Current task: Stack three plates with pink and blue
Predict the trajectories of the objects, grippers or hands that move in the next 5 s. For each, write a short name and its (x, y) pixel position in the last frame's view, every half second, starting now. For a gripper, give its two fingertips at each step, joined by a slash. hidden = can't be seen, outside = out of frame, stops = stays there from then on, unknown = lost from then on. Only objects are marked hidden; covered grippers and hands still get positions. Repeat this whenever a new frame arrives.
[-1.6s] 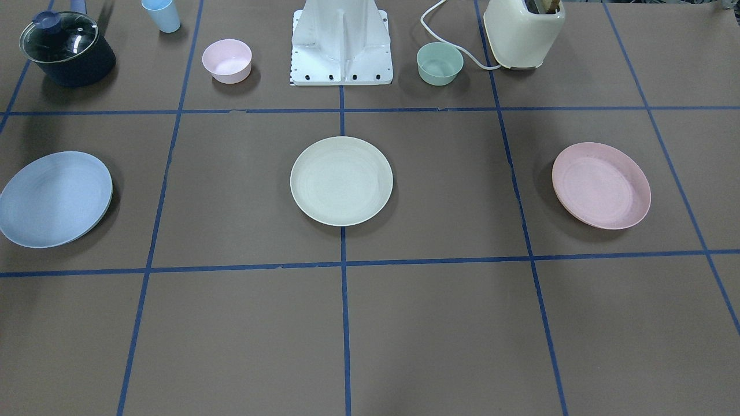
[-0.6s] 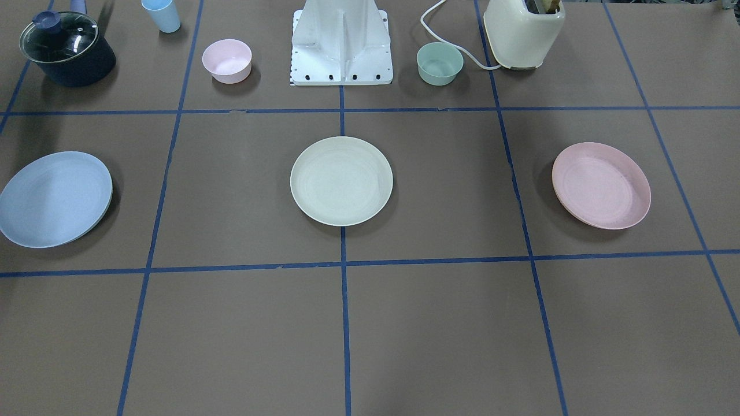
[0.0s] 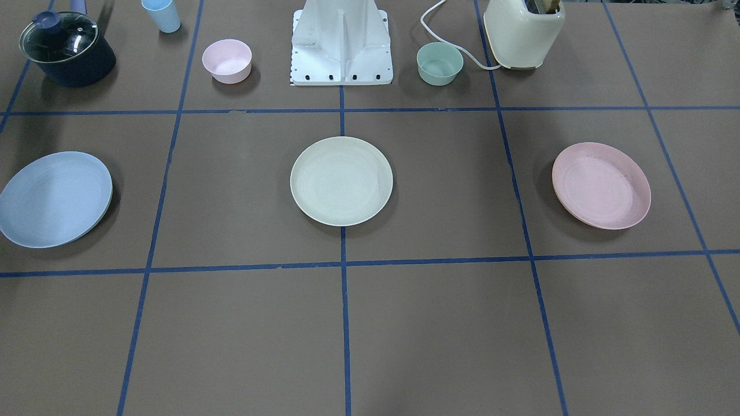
pink plate: (601, 185) (601, 185) (601, 185) (601, 185) (601, 185) (601, 185) (601, 185) (601, 185) (599, 185) (598, 186) (576, 184)
robot's left gripper: outside outside outside outside/(719, 161) (681, 183)/(642, 171) (661, 184)/(624, 173) (659, 191)/(624, 182) (654, 198)/(623, 190) (646, 198)/(626, 193) (632, 189)/(629, 189) (639, 189)/(638, 189)

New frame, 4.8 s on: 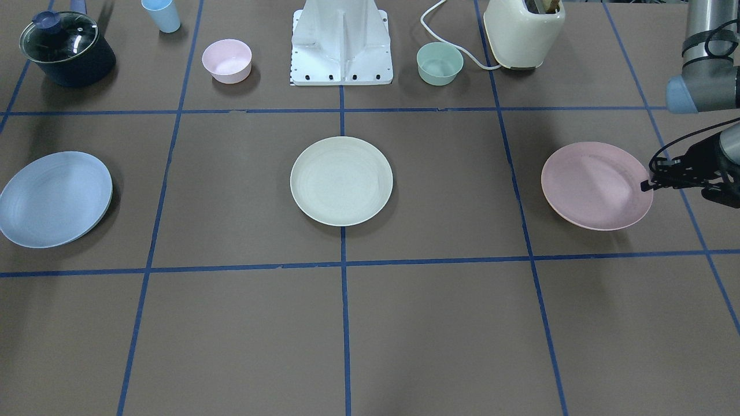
pink plate: (597, 186) (542, 180) (487, 173) (432, 167) (378, 161) (347, 158) (344, 160) (340, 162) (340, 170) (340, 175) (340, 178)
robot's left gripper: (640, 190)/(638, 189) (626, 186)/(625, 185) (565, 177)/(563, 176) (463, 167)/(461, 166) (410, 162)/(408, 161) (389, 166)/(387, 166) (386, 167)/(385, 167) (385, 170)/(383, 169) (384, 174)/(382, 173) (392, 175)/(371, 168) (403, 176)/(375, 166)

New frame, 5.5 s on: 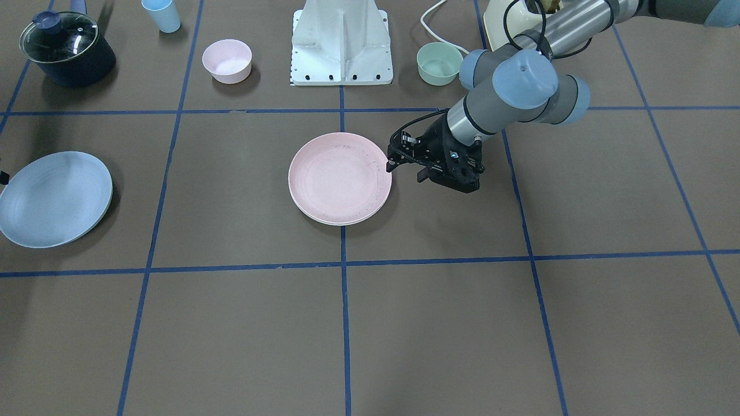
blue plate: (54, 199) (54, 199) (54, 199) (54, 199) (54, 199) (61, 198) (80, 196) (157, 190) (234, 183) (311, 177) (330, 170)
robot's left gripper: (412, 181)/(384, 171) (413, 182)/(384, 172) (413, 182)/(385, 172) (414, 182)/(385, 172) (413, 180)/(384, 171) (412, 178)/(383, 169) (415, 179)/(386, 169) (422, 181)/(394, 172) (442, 188)/(413, 180) (470, 199)/(442, 190) (474, 201)/(446, 192)
robot's right gripper: outside outside (4, 201)/outside (11, 200)/outside (8, 203)/outside outside (9, 204)/(7, 204) (52, 204)/(50, 204) (173, 198)/(171, 198) (257, 175)/(255, 175) (283, 166)/(281, 166)

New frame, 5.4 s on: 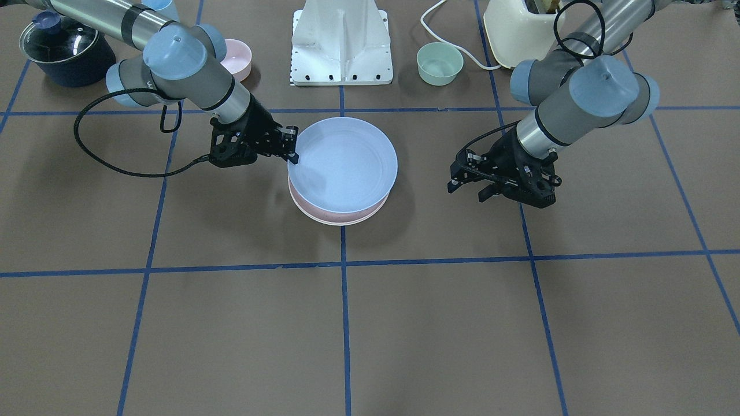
robot's left gripper: (475, 201)/(446, 192) (476, 202)/(447, 193) (499, 207)/(471, 197) (593, 210)/(563, 196) outside/(709, 194) outside outside outside outside stops
robot's right gripper: (289, 164)/(287, 164) (295, 165)/(280, 167) (266, 177)/(230, 180) (136, 205)/(95, 211) outside outside outside outside outside outside outside

